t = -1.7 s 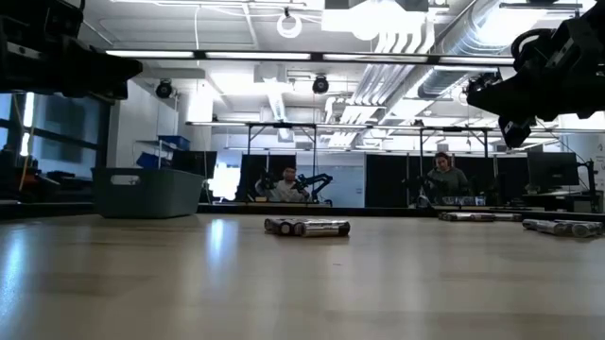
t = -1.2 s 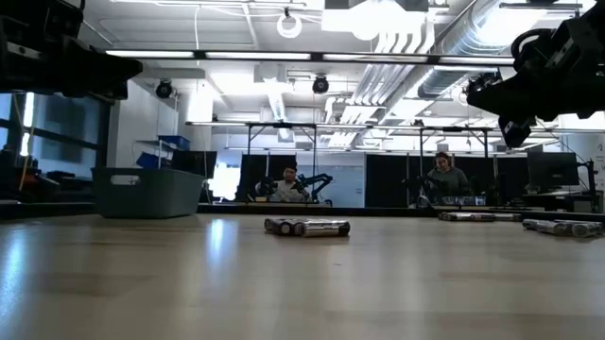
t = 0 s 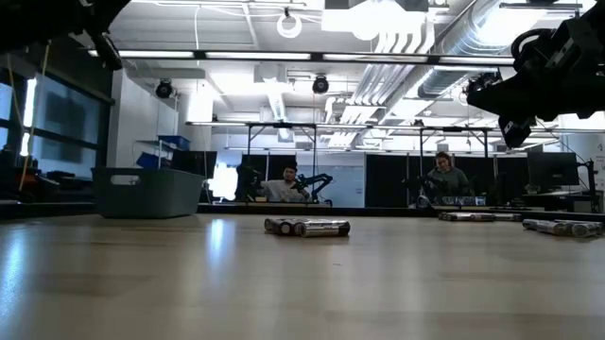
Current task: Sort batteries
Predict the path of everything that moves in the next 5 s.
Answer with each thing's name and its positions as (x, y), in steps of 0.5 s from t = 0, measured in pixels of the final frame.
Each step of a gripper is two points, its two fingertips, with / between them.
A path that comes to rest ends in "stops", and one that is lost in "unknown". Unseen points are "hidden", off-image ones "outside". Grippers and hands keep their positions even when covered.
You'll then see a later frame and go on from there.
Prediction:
black and copper battery: (273, 226) (273, 226) (273, 226) (273, 226) (273, 226) (272, 225) (277, 176) (270, 113) (208, 108) (154, 164) hidden
robot's left gripper: outside outside (284, 31)/(289, 24) (291, 146)/(303, 137) (271, 222)/(292, 217) (272, 228)/(284, 227) (275, 229)/(277, 229) (279, 108)/(281, 106) (177, 109)/(180, 110) (150, 180)/(154, 180) (154, 201)/(158, 201)

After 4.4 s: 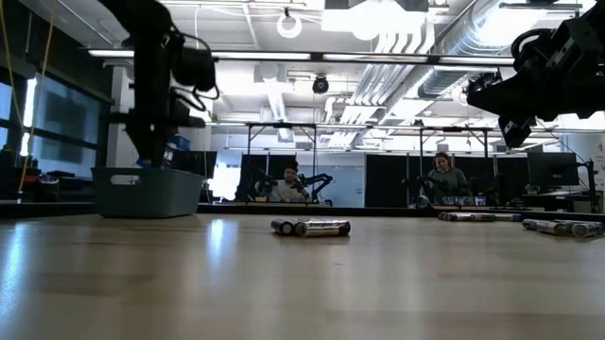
robot's left gripper: (150, 170)/(153, 171) (152, 198)/(156, 198) (154, 209)/(158, 209) (155, 209)/(160, 210) (151, 209)/(166, 209) (160, 157)/(178, 157) (209, 92)/(224, 84) (178, 145)/(199, 137) (219, 194)/(254, 172) (254, 237)/(295, 219) (234, 244)/(269, 235)

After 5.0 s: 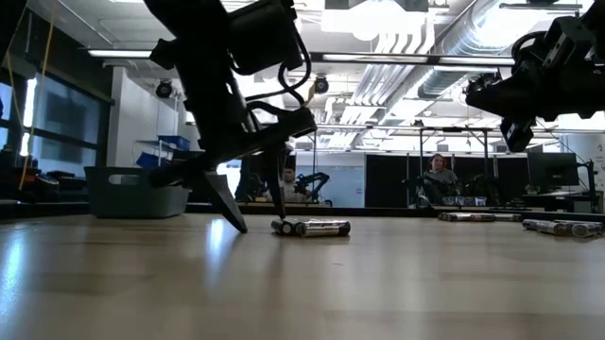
black and copper battery: (283, 227) (283, 227) (272, 227) (245, 227) (226, 226) (225, 148) hidden hidden hidden hidden hidden
robot's left gripper: (234, 244)/(269, 235) (237, 229)/(266, 219) (231, 244)/(260, 236) (223, 220)/(252, 213) (211, 242)/(232, 240) (231, 166)/(235, 165) (171, 100)/(174, 101) (146, 178)/(149, 178) (143, 203)/(146, 204) (144, 212)/(149, 213) (140, 204)/(160, 206)

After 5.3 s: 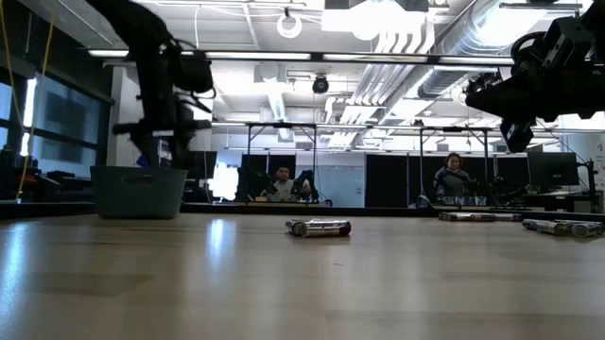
black and copper battery: (296, 228) (296, 228) (296, 228) (296, 228) (288, 227) (269, 227) (250, 227) (230, 213) (208, 178) (187, 144) (153, 152)
robot's left gripper: (159, 170)/(178, 170) (222, 106)/(233, 98) (282, 144)/(274, 135) (282, 221)/(288, 214) (269, 232)/(298, 221) (247, 240)/(270, 235) (225, 208)/(247, 202) (255, 200)/(254, 197) (238, 240)/(235, 242) (245, 137)/(247, 137) (147, 159)/(150, 159)

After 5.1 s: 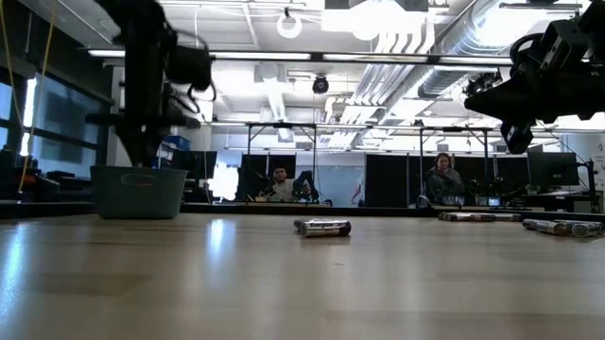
black and copper battery: (304, 226) (304, 226) (304, 226) (304, 226) (304, 226) (304, 226) (304, 226) (289, 226) (273, 226) (257, 227) (268, 147)
silver and black battery: (325, 229) (325, 229) (325, 229) (325, 229) (325, 229) (325, 229) (325, 229) (329, 229) (332, 230) (336, 230) (337, 230)
silver battery: hidden hidden hidden hidden hidden hidden hidden hidden hidden (400, 225) (444, 225)
robot's left gripper: (141, 174)/(144, 175) (142, 209)/(145, 209) (153, 197)/(165, 198) (189, 127)/(202, 123) (253, 65)/(260, 56) (326, 73)/(334, 62) (291, 143)/(301, 139) (286, 200)/(317, 192) (269, 232)/(298, 228) (255, 232)/(263, 232) (280, 126)/(284, 126)

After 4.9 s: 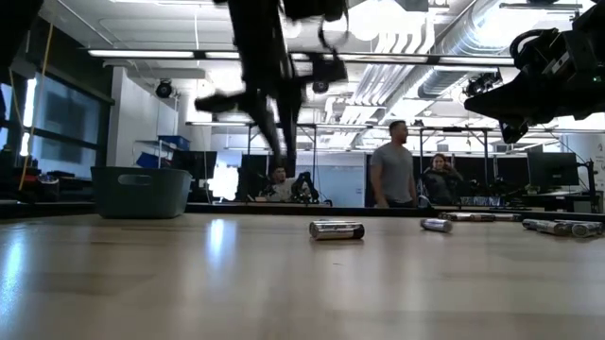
black and copper battery: (285, 162) (200, 83) (147, 161) hidden hidden hidden hidden hidden hidden hidden hidden
silver battery: (436, 225) (476, 225) (511, 224) (525, 224) stops
robot's left gripper: (284, 159)/(288, 158) (199, 87)/(202, 87) (146, 161)/(149, 162) (139, 195)/(142, 196) (136, 195)/(148, 197) (181, 142)/(195, 141) (217, 61)/(232, 54) (230, 52)/(244, 44) (233, 51)/(244, 44) (236, 48)/(246, 41) (236, 47)/(247, 39)
robot's right gripper: (466, 107)/(466, 107) (466, 107)/(466, 107) (466, 107)/(466, 107) (466, 107)/(466, 107) (466, 107)/(466, 107) (466, 106)/(466, 106) (459, 91)/(459, 91) (462, 63)/(462, 63) (512, 122)/(524, 125) (525, 186)/(550, 186) (534, 213)/(550, 209)

